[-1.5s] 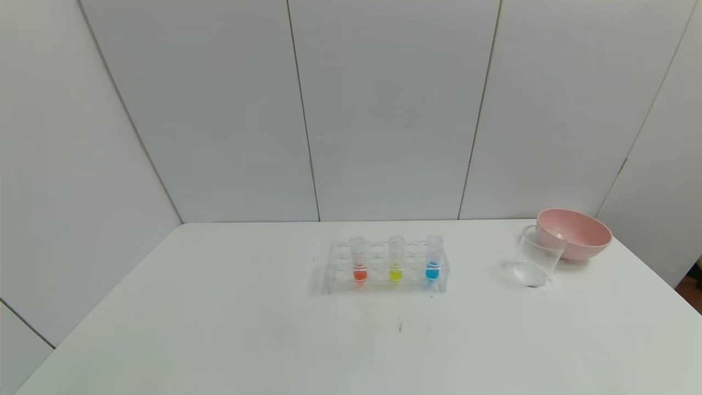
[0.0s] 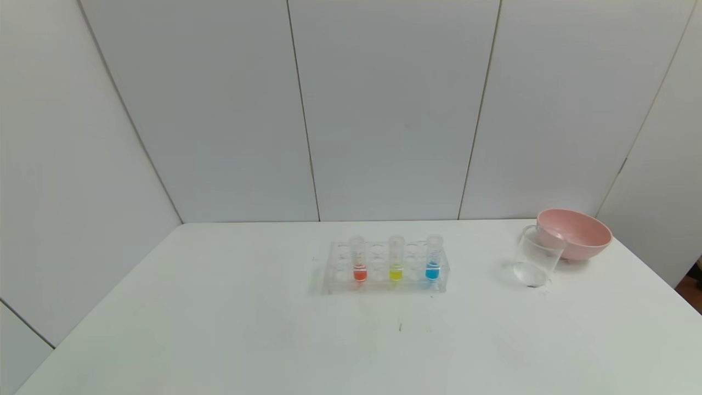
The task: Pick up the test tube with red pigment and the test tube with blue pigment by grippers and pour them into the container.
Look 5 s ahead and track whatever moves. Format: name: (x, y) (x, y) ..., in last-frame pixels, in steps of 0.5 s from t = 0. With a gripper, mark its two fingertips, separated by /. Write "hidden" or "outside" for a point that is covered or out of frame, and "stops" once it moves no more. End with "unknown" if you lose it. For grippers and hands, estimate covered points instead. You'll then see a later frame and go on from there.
robot's right gripper: outside outside (633, 209)/(698, 208) (508, 230)/(567, 227) (402, 269)/(464, 257) (352, 296)/(411, 279) (331, 283)/(385, 267) (332, 256)/(380, 244) (335, 253)/(381, 241) (347, 248)/(370, 242) (350, 245)/(362, 242)

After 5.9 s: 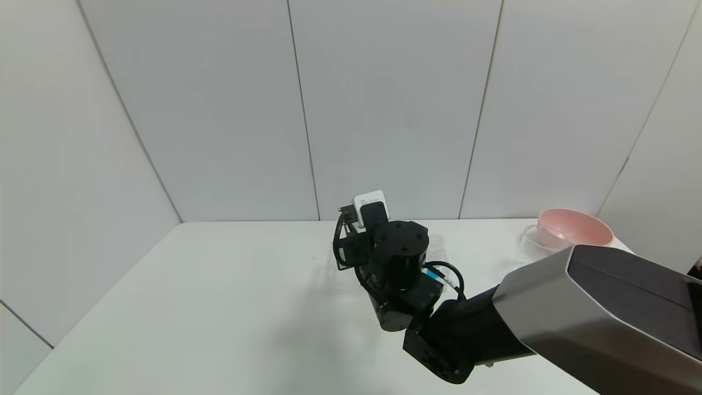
test tube with red pigment: hidden hidden (416, 260) (517, 281) (630, 269) (631, 232) (622, 223) (611, 222) (600, 220) (618, 228) (626, 223)
robot's right gripper: (351, 219)/(364, 215) (355, 216)/(369, 213) (390, 247)/(404, 241) (499, 268)/(512, 261) (613, 256)/(624, 251) (630, 214)/(640, 209) (582, 212)/(591, 206) (562, 205)/(570, 197) (574, 216)/(578, 206) (595, 227)/(597, 216) (600, 223)/(602, 212)

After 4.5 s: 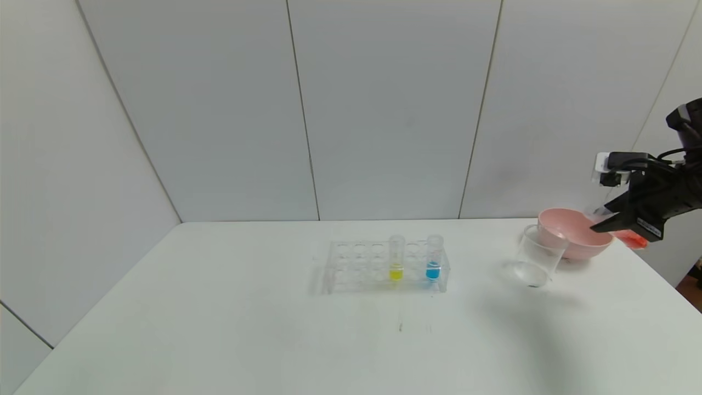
test tube with red pigment: (618, 228) (627, 223) (609, 227) (609, 227) (609, 226) (608, 222) (607, 218) (586, 212) (565, 206) (554, 192) (544, 178)
robot's right gripper: (594, 227)/(596, 216) (602, 224)/(603, 212) (587, 228)/(588, 217) (582, 236)/(582, 224) (586, 235)/(585, 222) (589, 231)/(586, 218) (586, 228)/(583, 216) (580, 229)/(576, 217) (543, 210)/(547, 199) (529, 175)/(539, 170) (533, 163)/(545, 161)

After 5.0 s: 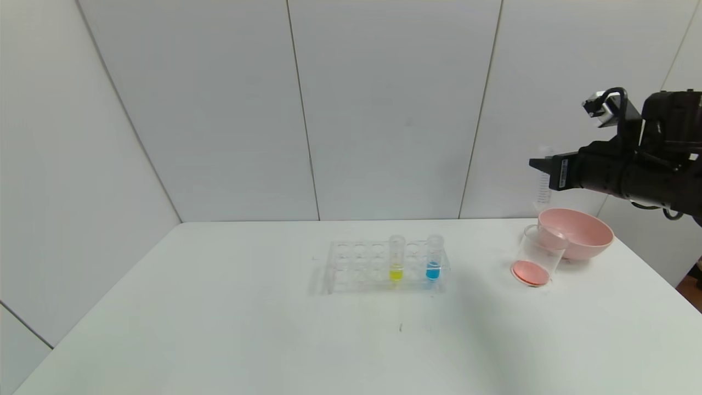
test tube with red pigment: (544, 178) (572, 179) (600, 181) (619, 185) (599, 200) (577, 213) (570, 223) (571, 232) stops
robot's right gripper: (533, 163)/(545, 161) (558, 175)/(571, 174) (593, 172)/(606, 172) (619, 165)/(632, 166) (592, 182)/(604, 183) (574, 195)/(585, 196) (563, 198)/(587, 199) (555, 197)/(590, 196) (526, 193)/(567, 194) (527, 234)/(579, 232) (496, 270)/(558, 271)

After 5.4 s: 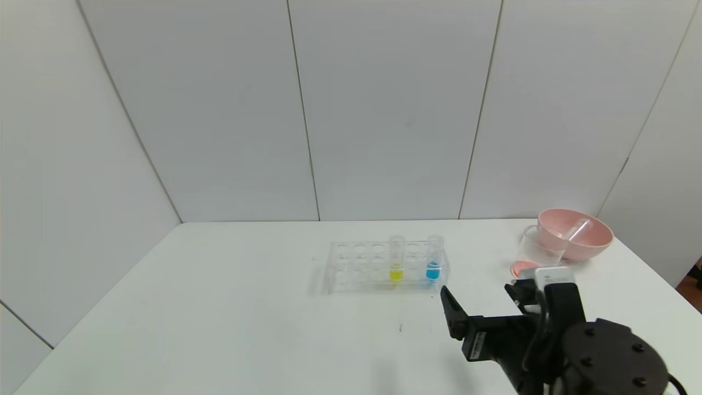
test tube with blue pigment: (433, 260) (433, 260) (433, 260) (433, 260) (433, 260) (434, 259) (439, 253) (446, 245) (457, 239) (506, 255) (593, 269)
robot's right gripper: (446, 288)/(507, 287) (421, 286)/(476, 284) (419, 250)/(468, 246) (416, 245)/(462, 241) (425, 242)/(451, 240) (432, 241)/(444, 240) (435, 228)/(448, 227) (439, 215)/(452, 214) (447, 218)/(461, 216) (498, 237)/(511, 232) (599, 248)/(608, 243)

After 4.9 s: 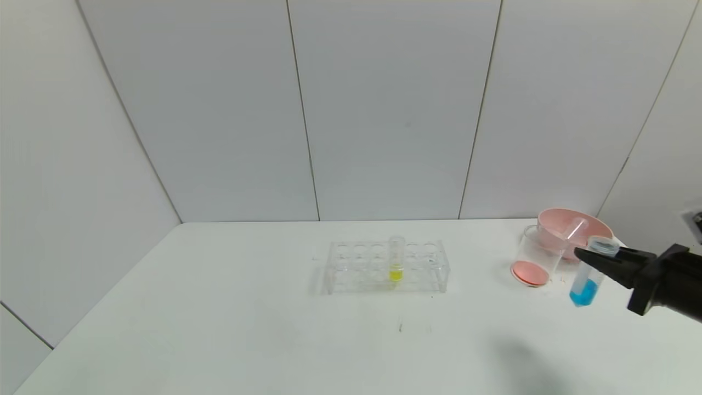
test tube with blue pigment: (591, 272) (602, 250) (611, 230) (602, 226) (603, 227) (601, 230) (600, 229) (601, 227) (599, 223) (602, 219) (607, 214)
robot's right gripper: (585, 251)/(595, 246) (629, 220)/(637, 214) (589, 218)/(595, 211) (577, 218)/(582, 209) (575, 223)/(578, 214) (575, 230)/(577, 219) (573, 233)/(575, 222) (576, 233)/(576, 222) (571, 229)/(570, 218) (571, 229)/(569, 217) (581, 219)/(578, 207)

